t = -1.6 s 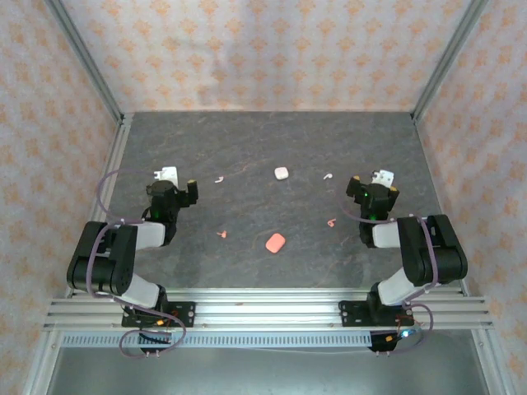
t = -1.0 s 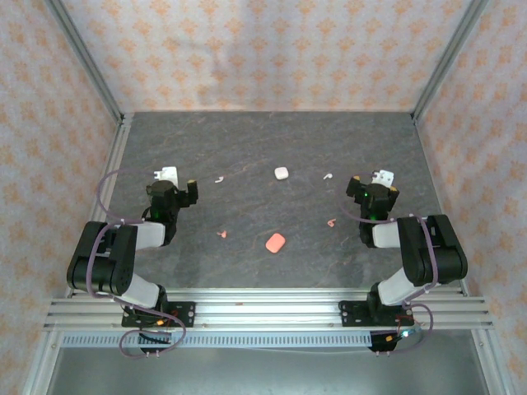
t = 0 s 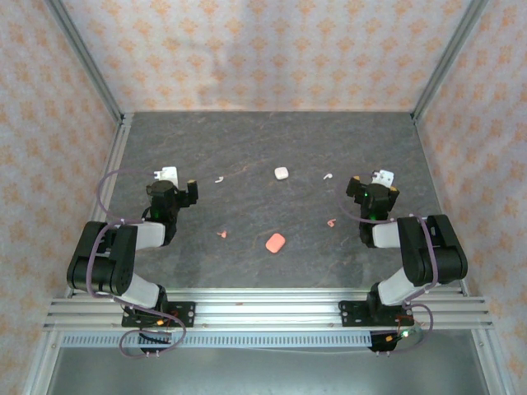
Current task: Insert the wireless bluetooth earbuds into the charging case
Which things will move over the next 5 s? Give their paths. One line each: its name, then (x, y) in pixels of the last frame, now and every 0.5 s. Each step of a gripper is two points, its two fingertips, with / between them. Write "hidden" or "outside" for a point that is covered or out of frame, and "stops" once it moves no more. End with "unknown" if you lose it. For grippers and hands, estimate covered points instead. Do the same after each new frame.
white charging case: (282, 173) (282, 173) (282, 173) (282, 173) (282, 173) (281, 173) (287, 204) (279, 211) (279, 211) (279, 211) (283, 217)
robot's left gripper: (161, 184)/(189, 182) (151, 174)/(181, 170) (155, 179)/(184, 171) (189, 199)/(216, 195) (198, 209)/(224, 206) (201, 210)/(228, 208) (199, 217)/(225, 214) (199, 216)/(225, 213) (203, 218)/(228, 215) (213, 223)/(239, 223) (213, 225)/(238, 224)
robot's right gripper: (359, 178)/(387, 187) (362, 167)/(390, 176) (318, 160)/(345, 167) (275, 169)/(300, 170) (271, 172)/(290, 171) (275, 174)/(286, 174) (280, 203)/(295, 207) (266, 187)/(288, 194) (262, 191)/(279, 185) (267, 197)/(272, 194) (280, 207)/(284, 206)

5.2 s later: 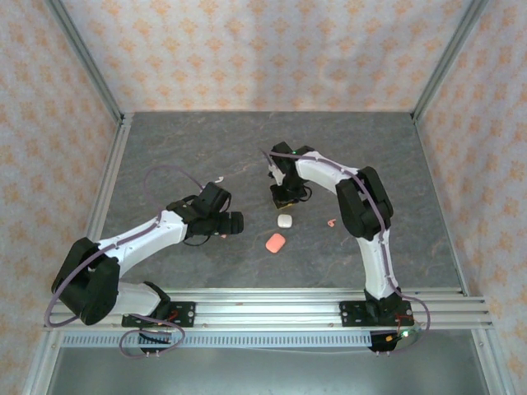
white charging case: (285, 221) (287, 223) (287, 225) hidden hidden hidden (289, 221) (290, 219) (292, 217) (292, 213) (284, 202)
robot's left gripper: (212, 225)/(238, 224) (210, 223)/(236, 222) (209, 224)/(235, 222) (208, 223)/(235, 222) (207, 223)/(234, 222) (206, 224)/(233, 223) (202, 220)/(231, 220) (200, 215)/(229, 216) (199, 217)/(228, 219) (202, 218)/(230, 220) (215, 212)/(240, 214)
robot's right gripper: (280, 208)/(285, 207) (286, 215)/(291, 214) (284, 216)/(298, 212) (287, 227)/(297, 212) (287, 233)/(294, 215) (284, 232)/(292, 215) (284, 223)/(291, 216) (285, 217)/(294, 214) (284, 214)/(300, 212) (288, 213)/(300, 213) (278, 204)/(288, 206)

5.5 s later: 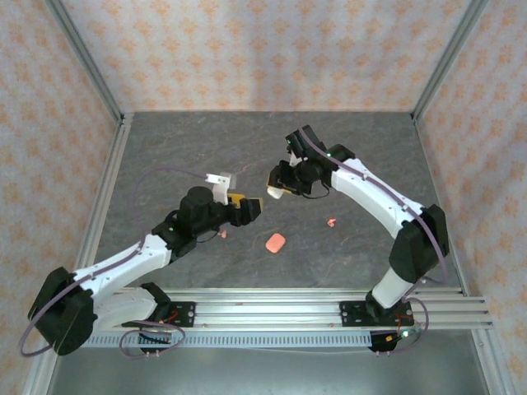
white charging case: (276, 191) (276, 187) (276, 184) (268, 171) (263, 168) (258, 166) (253, 163) (260, 161) (262, 165) (262, 173) (261, 178)
robot's left gripper: (245, 196)/(261, 201) (268, 192)/(280, 196) (277, 190)/(281, 191) (270, 179)/(271, 179) (262, 173)/(262, 173) (258, 174)/(258, 174) (256, 173)/(256, 173) (245, 175)/(254, 178) (231, 180)/(242, 186) (248, 178)/(255, 184) (256, 177)/(259, 180)
robot's right gripper: (272, 185)/(282, 188) (272, 181)/(281, 185) (273, 180)/(282, 184) (273, 164)/(289, 173) (261, 150)/(267, 157) (253, 159)/(257, 162) (254, 160)/(256, 161) (258, 164)/(260, 164) (263, 166)/(265, 166) (264, 175)/(265, 174) (260, 172)/(262, 170)

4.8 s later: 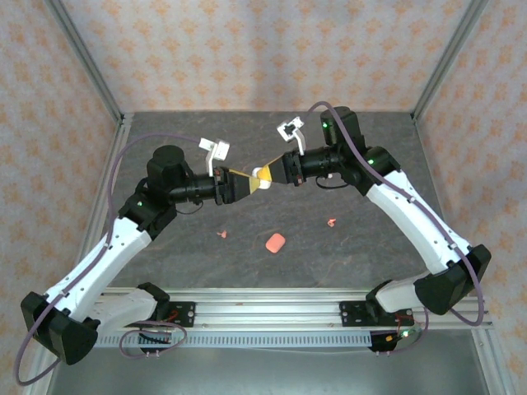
white charging case: (262, 178) (261, 178) (260, 179) (259, 179) (258, 180) (255, 180) (241, 182) (222, 187) (217, 191) stops
robot's left gripper: (254, 178)/(259, 182) (257, 178)/(260, 180) (257, 180)/(257, 180) (255, 182)/(255, 183) (253, 184)/(253, 184) (253, 184)/(253, 184) (238, 187)/(238, 187) (218, 194)/(219, 194) (215, 196)/(215, 196) stops
robot's right gripper: (261, 173)/(263, 172) (260, 171)/(261, 170) (259, 173)/(261, 171) (255, 172)/(260, 169) (256, 171)/(262, 170) (261, 165)/(269, 165) (275, 161)/(287, 166) (234, 170)/(247, 173) (223, 179)/(235, 181) (223, 175)/(234, 177) (217, 174)/(228, 176)

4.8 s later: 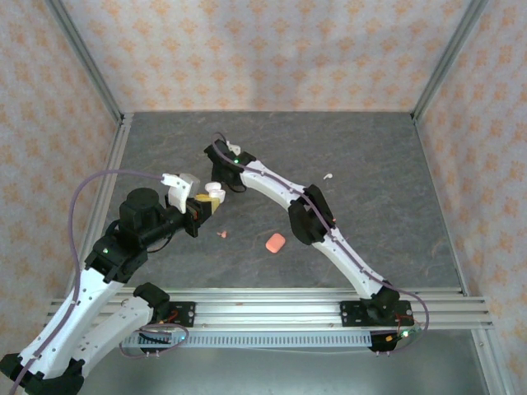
white charging case: (215, 193) (215, 195) (216, 196) (213, 200) (215, 202) (217, 202) (220, 202) (222, 199) (224, 186) (220, 179) (221, 177)
robot's left gripper: (214, 199)/(214, 199) (215, 200)/(215, 200) (214, 201)/(215, 201) (212, 205)/(213, 205) (213, 208)/(214, 208) (228, 210)/(228, 210) (230, 215)/(230, 216) (220, 205)/(220, 205) (223, 193)/(223, 194) (221, 186)/(221, 186) (221, 183)/(221, 183)
robot's right gripper: (218, 175)/(229, 176) (219, 176)/(228, 176) (227, 182)/(231, 181) (267, 205)/(270, 204) (266, 207)/(278, 204) (268, 202)/(282, 205) (273, 213)/(284, 218) (253, 180)/(267, 191) (230, 173)/(243, 187) (225, 172)/(235, 187) (223, 174)/(226, 179)

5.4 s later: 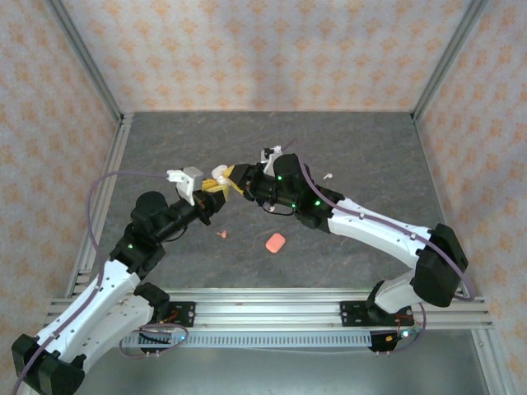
white charging case: (221, 176) (222, 176) (221, 181) (215, 196) (215, 200) stops
robot's left gripper: (221, 182)/(227, 185) (226, 182)/(228, 183) (224, 187)/(225, 187) (217, 201)/(218, 202) (217, 206)/(218, 207) stops
robot's right gripper: (226, 175)/(229, 179) (227, 175)/(230, 179) (241, 176)/(250, 185) (262, 206)/(271, 211) (270, 218)/(277, 222) (268, 214)/(275, 217) (269, 211)/(274, 213) (275, 206)/(278, 207) (279, 217)/(284, 217) (277, 200)/(286, 203) (275, 199)/(284, 203)

